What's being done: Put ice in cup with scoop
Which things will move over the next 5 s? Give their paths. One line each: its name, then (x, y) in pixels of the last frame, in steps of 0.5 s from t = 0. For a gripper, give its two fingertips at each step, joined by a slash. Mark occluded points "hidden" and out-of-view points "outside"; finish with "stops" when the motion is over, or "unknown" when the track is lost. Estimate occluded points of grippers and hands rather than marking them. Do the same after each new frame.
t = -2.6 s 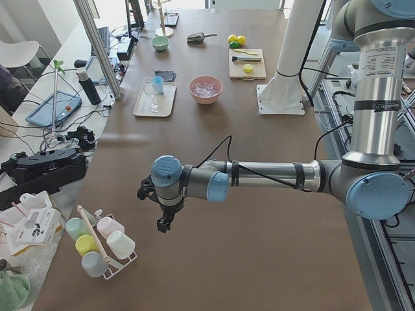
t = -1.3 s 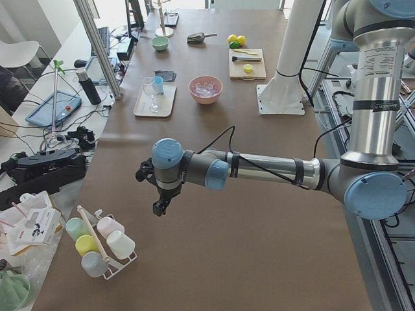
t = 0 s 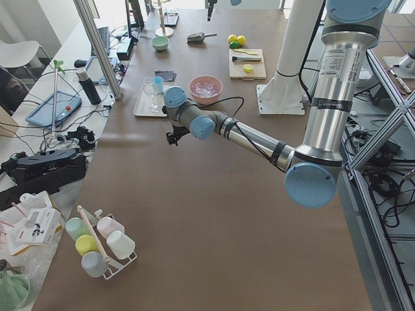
metal scoop: (198, 38) (198, 38) (198, 38) (198, 38) (198, 38) (198, 38) (198, 34) (197, 30) (198, 29) (200, 30) (202, 33)
left gripper: (177, 146)/(171, 144) (186, 135)/(182, 132) (194, 125)/(192, 121) (196, 118)/(195, 115) (194, 111)/(193, 108) (191, 105)/(190, 102) (191, 104)/(189, 101) (191, 105)/(189, 102) (191, 106)/(190, 103) (192, 108)/(190, 105) (192, 110)/(191, 106)
right gripper: (209, 21)/(209, 19) (210, 29)/(210, 27) (211, 36)/(211, 33) (213, 37)/(213, 34) (213, 38)/(213, 35) (213, 38)/(213, 35) (213, 34)/(213, 31) (213, 28)/(213, 25) (214, 25)/(213, 22) stops

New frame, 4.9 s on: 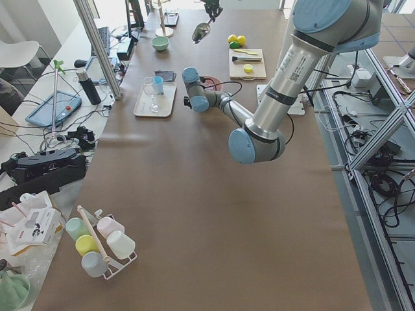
metal scoop: (202, 31) (203, 40) (204, 50) (205, 57) (206, 62) (206, 65) (206, 69) (206, 72) (205, 74) stops
left gripper: (192, 109)/(191, 106) (194, 112)/(192, 109) (195, 115)/(194, 112) (196, 117)/(195, 114) (196, 117)/(195, 114) (197, 112)/(195, 109) (198, 107)/(196, 103) stops
right gripper: (214, 21)/(212, 20) (212, 27)/(210, 26) (211, 33)/(208, 33) (209, 40)/(207, 40) (209, 48)/(206, 48) (208, 52)/(206, 52) (208, 57)/(205, 57) (207, 60)/(205, 60) stops

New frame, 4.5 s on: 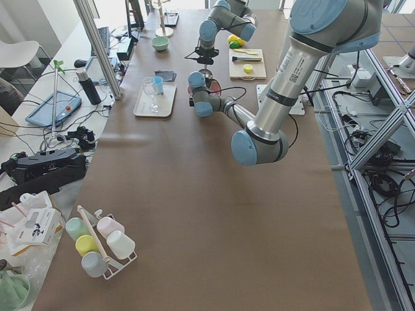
left gripper: (198, 106)/(196, 102) (198, 106)/(196, 102) (198, 106)/(196, 102) (198, 106)/(196, 102) (198, 106)/(196, 102) (198, 106)/(196, 102) (198, 107)/(196, 104) (198, 110)/(196, 106) (198, 113)/(196, 110) (199, 115)/(197, 111) (199, 116)/(197, 113)
right gripper: (207, 65)/(204, 65) (208, 62)/(205, 62) (209, 63)/(206, 62) (209, 64)/(207, 64) (210, 66)/(207, 65) (210, 68)/(207, 67) (211, 69)/(209, 69) (213, 70)/(210, 69) (215, 69)/(212, 68) (213, 66)/(211, 65) (211, 63)/(208, 62)

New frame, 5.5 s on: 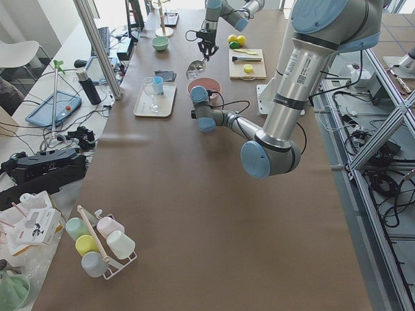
metal scoop: (196, 69) (187, 66) (178, 63) (170, 61) (166, 64) stops
left gripper: (200, 118)/(198, 115) (198, 117)/(196, 114) (196, 116)/(193, 113) (193, 115)/(191, 112) (188, 115)/(183, 112) (183, 127)/(176, 125) (176, 152)/(169, 151) (169, 185)/(163, 182) (176, 209)/(171, 206) (177, 216)/(171, 213) (177, 223)/(171, 221)
right gripper: (208, 60)/(206, 59) (201, 58)/(199, 57) (195, 56)/(192, 54) (188, 54)/(186, 52) (184, 54)/(182, 52) (183, 55)/(180, 53) (183, 56)/(181, 54) (182, 53)/(180, 51) (180, 51)/(178, 50) stops

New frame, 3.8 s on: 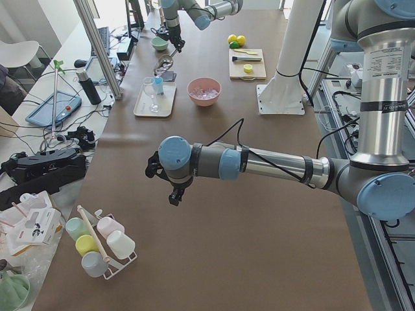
metal scoop: (164, 64) (164, 64) (165, 64) (167, 62) (172, 56) (181, 40) (188, 32) (194, 24) (196, 24) stops
left gripper: (176, 206)/(171, 203) (177, 213)/(171, 210) (177, 221)/(171, 218) (177, 225)/(171, 223) (176, 225)/(170, 223) stops
right gripper: (180, 52)/(178, 50) (180, 51)/(177, 49) (180, 50)/(177, 48) (182, 48)/(179, 46) (187, 43)/(185, 42) (200, 32)/(198, 30) (205, 27)/(204, 25) (210, 22)/(210, 19) (211, 23)/(211, 20) stops

